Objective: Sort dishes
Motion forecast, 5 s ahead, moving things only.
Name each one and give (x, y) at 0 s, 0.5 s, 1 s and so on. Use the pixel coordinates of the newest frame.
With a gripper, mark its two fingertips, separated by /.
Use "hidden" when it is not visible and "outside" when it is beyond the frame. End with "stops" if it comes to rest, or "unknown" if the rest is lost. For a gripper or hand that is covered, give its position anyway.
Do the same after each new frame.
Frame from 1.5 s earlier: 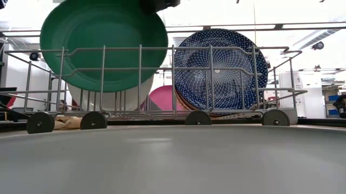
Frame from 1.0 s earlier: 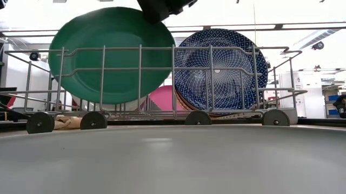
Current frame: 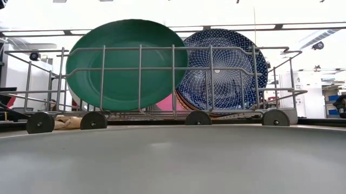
green plate: (127, 65) (125, 65) (123, 65) (120, 65) (118, 65) (117, 65) (101, 65) (94, 66) stops
right gripper: outside outside (156, 7)/(153, 4) (154, 13)/(152, 10) (152, 23)/(150, 20) (156, 21)/(153, 19) (150, 30)/(147, 27) (148, 23)/(144, 20) outside outside outside

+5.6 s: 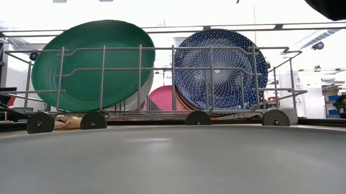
grey plate: (178, 161) (173, 150) (224, 110) (229, 28) (214, 3) (187, 7) (159, 10) (160, 11) (158, 21) (156, 31) (158, 34)

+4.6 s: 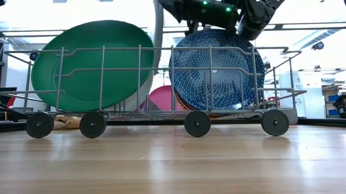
grey plate: (155, 33) (159, 35) (158, 37) (151, 44) (151, 54) (151, 61) (147, 66) (145, 70) (144, 71) (137, 75) (130, 79)
right gripper: (158, 1)/(157, 0) (158, 2)/(157, 0) (153, 5)/(153, 3) (144, 11)/(144, 9) (144, 18)/(145, 15) (144, 22)/(144, 20) (141, 26)/(141, 23) (139, 32)/(140, 29) (139, 35)/(140, 31) (145, 29)/(142, 20) (151, 22)/(143, 9)

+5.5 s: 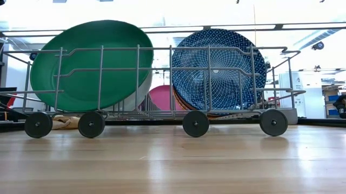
grey plate: (130, 79) (130, 79) (130, 79) (130, 79) (130, 79) (130, 79) (130, 79) (130, 79) (141, 75) (155, 69) (153, 66)
left gripper: outside outside outside (94, 4)/(130, 9) (107, 29)/(133, 30) (116, 48)/(137, 47) (121, 57)/(140, 53) (130, 62)/(137, 60) (134, 58)/(137, 56) (136, 51)/(139, 50) (133, 49)/(136, 48)
right gripper: outside outside outside (223, 3)/(222, 1) (224, 11)/(224, 8) (226, 17)/(225, 15) (227, 18)/(225, 16) (227, 20)/(226, 17) stops

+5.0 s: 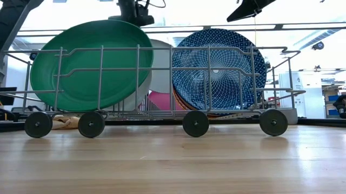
grey plate: (153, 66) (153, 68) (153, 70) (153, 73) (151, 78) (149, 81) (144, 84) stops
left gripper: (133, 49)/(136, 48) (134, 51)/(137, 50) (134, 54)/(137, 53) (134, 57)/(138, 56) (134, 59)/(137, 58) (132, 60)/(136, 59) (122, 54)/(139, 52) (122, 57)/(139, 53) (121, 60)/(138, 55) (122, 63)/(138, 58) (125, 67)/(136, 62)
right gripper: (228, 22)/(227, 19) (228, 23)/(227, 20) (228, 24)/(227, 21) (228, 26)/(227, 23) (228, 27)/(227, 24) (228, 27)/(227, 24) (228, 27)/(227, 24) (228, 29)/(227, 26) (229, 31)/(227, 28) (229, 33)/(227, 30) (230, 34)/(228, 32)

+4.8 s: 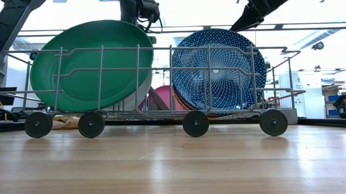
grey plate: (143, 84) (143, 84) (146, 82) (148, 75) (147, 65) (148, 56) (157, 43) (159, 40) (156, 36) (179, 33) (196, 31)
left gripper: (122, 66)/(138, 60) (128, 68)/(132, 66) (133, 65)/(136, 63) (136, 53)/(139, 52) (138, 39)/(141, 37) (141, 29)/(143, 26) (150, 14)/(151, 12) (152, 10)/(154, 8) (152, 7)/(153, 4) outside outside
right gripper: (229, 34)/(228, 31) (231, 35)/(229, 32) (231, 35)/(229, 32) (230, 35)/(228, 32) (223, 28)/(222, 25) (209, 13)/(208, 9) (196, 17)/(194, 11) (178, 19)/(181, 18) (172, 17)/(174, 16) (187, 8)/(189, 7) (199, 1)/(201, 0)

